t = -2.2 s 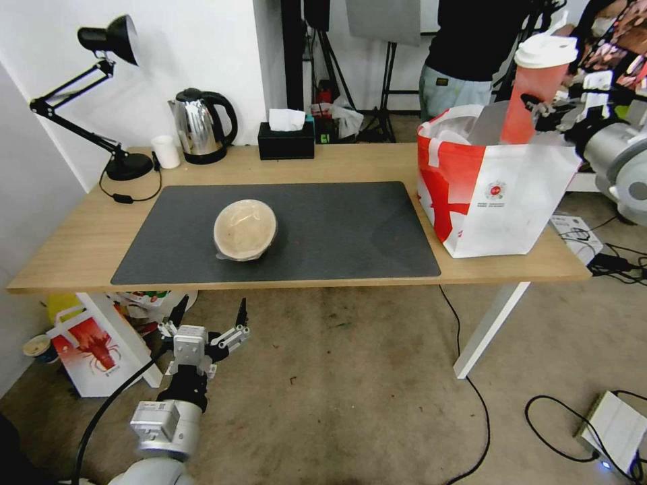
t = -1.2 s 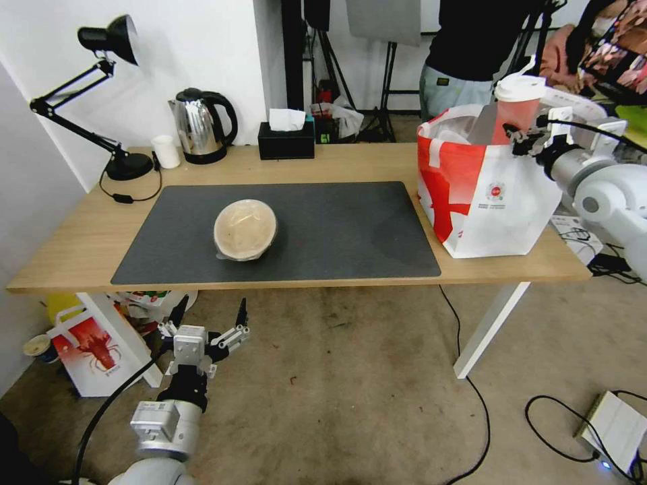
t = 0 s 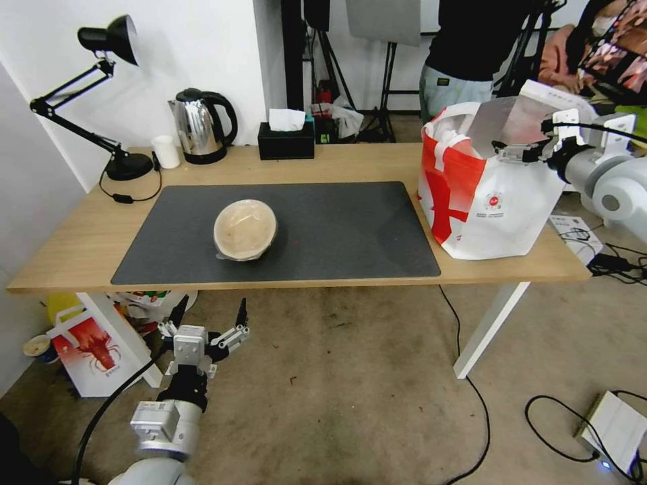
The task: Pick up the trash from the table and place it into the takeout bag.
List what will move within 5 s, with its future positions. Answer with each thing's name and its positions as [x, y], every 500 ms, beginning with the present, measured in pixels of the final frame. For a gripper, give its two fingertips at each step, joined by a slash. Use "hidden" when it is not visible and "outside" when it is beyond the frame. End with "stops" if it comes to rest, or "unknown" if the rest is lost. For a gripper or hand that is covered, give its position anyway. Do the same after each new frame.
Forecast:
robot's right gripper: [541, 130]/[493, 141] [548, 76]/[494, 87] [553, 37]/[491, 45] [516, 138]/[453, 144] [466, 238]/[405, 245] [449, 254]/[387, 264] [440, 259]/[379, 271] [433, 285]/[377, 296] [434, 299]/[379, 309] [433, 295]/[377, 305] [435, 289]/[377, 300]

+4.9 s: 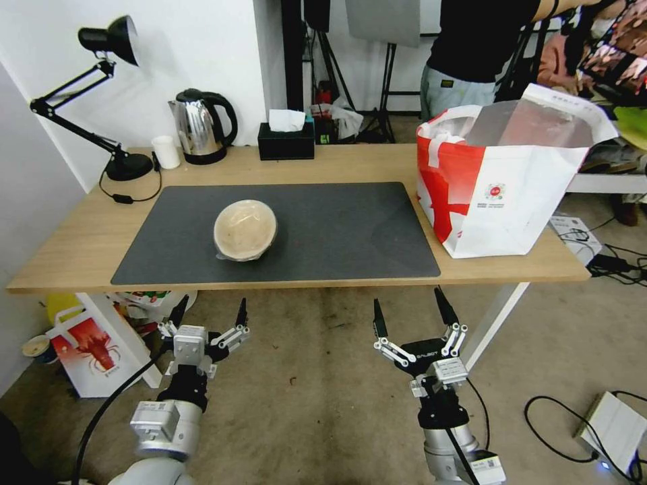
robot's left gripper: [189, 298]/[244, 301] [189, 298]/[244, 301] [188, 297]/[243, 299] [138, 261]/[209, 249] [97, 258]/[177, 234] [89, 258]/[157, 230] [128, 257]/[183, 235] [144, 259]/[195, 238] [157, 264]/[201, 240] [184, 262]/[217, 236] [206, 258]/[232, 229]

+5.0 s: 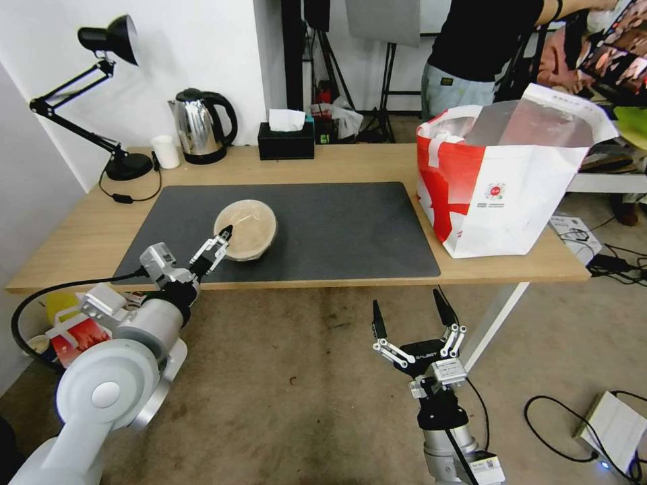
robot's left gripper: [206, 258]/[232, 229] [212, 242]/[236, 215] [207, 241]/[232, 215] [203, 243]/[228, 216] [195, 245]/[219, 217] [194, 250]/[218, 222] [203, 251]/[227, 223] [210, 250]/[233, 223] [216, 251]/[239, 225] [225, 253]/[248, 228] [233, 254]/[256, 229]

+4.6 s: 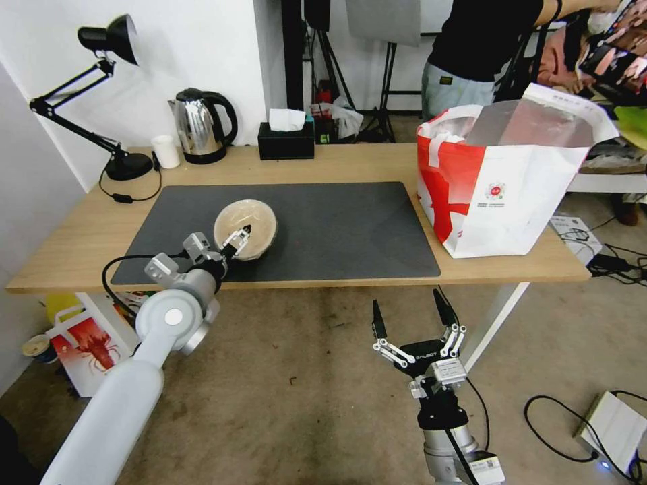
beige takeout bowl with lid: [245, 230] [250, 228] [256, 226] [262, 224] [258, 224] [249, 213] [256, 184] [287, 134] [318, 84] [375, 58] [430, 51]
robot's left gripper: [227, 253]/[250, 228] [233, 254]/[256, 229] [238, 250]/[256, 231] [241, 240]/[246, 234] [238, 238]/[238, 238] [227, 230]/[227, 230] [217, 200]/[217, 199] [224, 145]/[225, 145] [275, 102]/[275, 102] [342, 74]/[342, 74] [394, 65]/[395, 65]

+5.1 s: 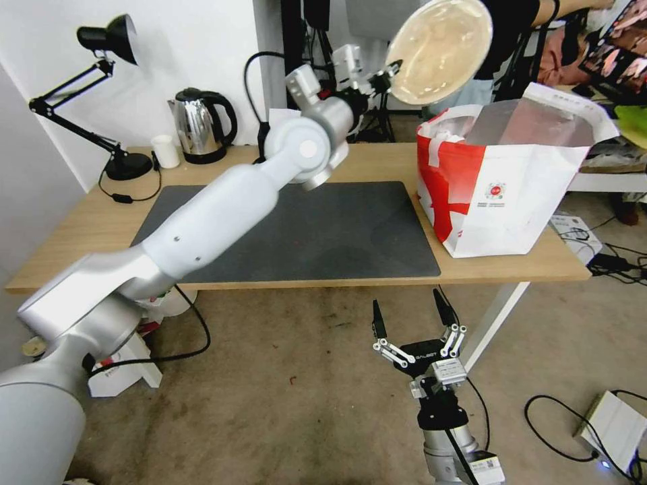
beige takeout bowl with lid: [440, 50] [467, 68] [480, 83] [493, 99] [484, 109] [476, 114] [473, 100] [457, 98] [455, 106] [463, 121] [475, 143]
robot's left gripper: [401, 64]/[401, 64] [428, 77]/[429, 76] [445, 87]/[445, 87] [456, 106]/[457, 106] [447, 121]/[448, 121] [445, 120]/[446, 119] [443, 98]/[444, 98] [423, 100]/[424, 100] [425, 115]/[425, 115] [432, 117]/[432, 116] [429, 116]/[443, 114]

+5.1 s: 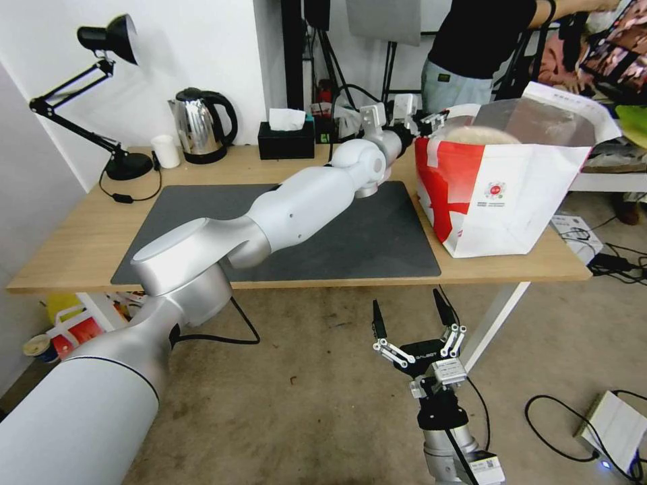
robot's left gripper: [427, 116]/[446, 114] [416, 116]/[456, 112] [415, 87]/[460, 78] [361, 34]/[408, 24] [217, 61]/[262, 59] [137, 129]/[197, 134] [142, 214]/[206, 212] [166, 255]/[227, 248] [174, 286]/[233, 277] [164, 305]/[223, 297] [157, 305]/[218, 302]

